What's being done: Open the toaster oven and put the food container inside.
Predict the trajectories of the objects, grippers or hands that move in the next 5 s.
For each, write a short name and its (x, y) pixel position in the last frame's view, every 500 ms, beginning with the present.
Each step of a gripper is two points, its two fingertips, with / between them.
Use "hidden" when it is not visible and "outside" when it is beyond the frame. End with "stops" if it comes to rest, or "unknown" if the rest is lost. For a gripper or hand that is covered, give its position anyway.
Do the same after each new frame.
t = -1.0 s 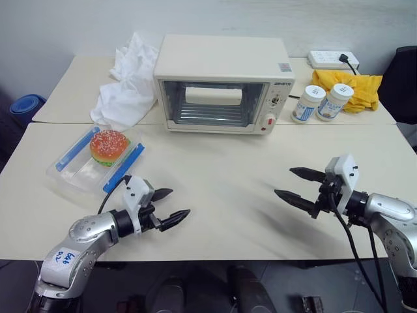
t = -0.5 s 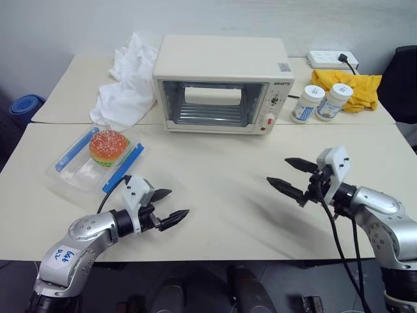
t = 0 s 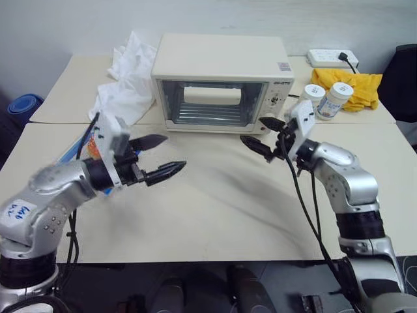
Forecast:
glass toaster oven door: (211, 105) (207, 104) (204, 111) (201, 118) (199, 125) (203, 132) (209, 150) (207, 154) (207, 154) (211, 154) (213, 154)
clear food container with blue clips: (95, 159) (89, 161) (87, 162) (84, 163) (83, 164) (87, 162) (94, 158) (91, 159) (92, 159) (97, 157) (101, 154)
toy hamburger: (107, 148) (102, 150) (99, 151) (97, 152) (96, 152) (101, 150) (107, 147) (104, 148) (105, 148) (110, 146) (113, 142)
left gripper: (168, 137)/(187, 162) (155, 119)/(177, 145) (156, 107)/(173, 128) (156, 94)/(168, 112) (166, 98)/(170, 104) (174, 116)/(177, 118) (185, 145)/(187, 147) (175, 156)/(179, 164) (88, 179)/(115, 189) (76, 180)/(85, 190) (77, 174)/(76, 184)
right gripper: (259, 119)/(240, 136) (242, 97)/(222, 115) (233, 108)/(213, 127) (225, 118)/(204, 139) (221, 128)/(200, 149) (235, 133)/(217, 158) (262, 145)/(253, 177) (255, 149)/(252, 185) (237, 149)/(239, 183) (229, 151)/(233, 184) (230, 153)/(233, 185)

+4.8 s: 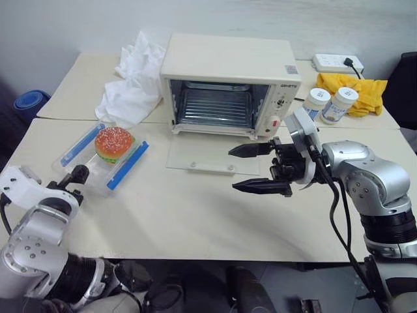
clear food container with blue clips: (101, 155) (101, 151) (109, 150) (163, 139) (206, 136) (213, 140) (213, 140) (212, 125) (213, 108) (213, 101) (213, 102)
toy hamburger: (114, 144) (111, 138) (123, 143) (177, 139) (220, 137) (225, 139) (223, 138) (223, 126) (223, 107) (224, 97) (223, 97)
left gripper: (79, 174)/(77, 186) (74, 174)/(74, 180) (77, 159)/(77, 165) (129, 136)/(130, 143) (174, 124)/(175, 129) (177, 100)/(178, 105) (178, 156)/(180, 159) (190, 154)/(191, 156) (196, 128)/(197, 130) (162, 113)/(168, 121) (145, 113)/(154, 137)
right gripper: (228, 153)/(232, 185) (233, 152)/(235, 184) (252, 148)/(250, 179) (272, 149)/(264, 178) (281, 150)/(267, 177) (281, 151)/(266, 177) (255, 165)/(250, 174) (234, 154)/(233, 157) (226, 131)/(225, 133) (245, 150)/(244, 152) (248, 176)/(247, 178)

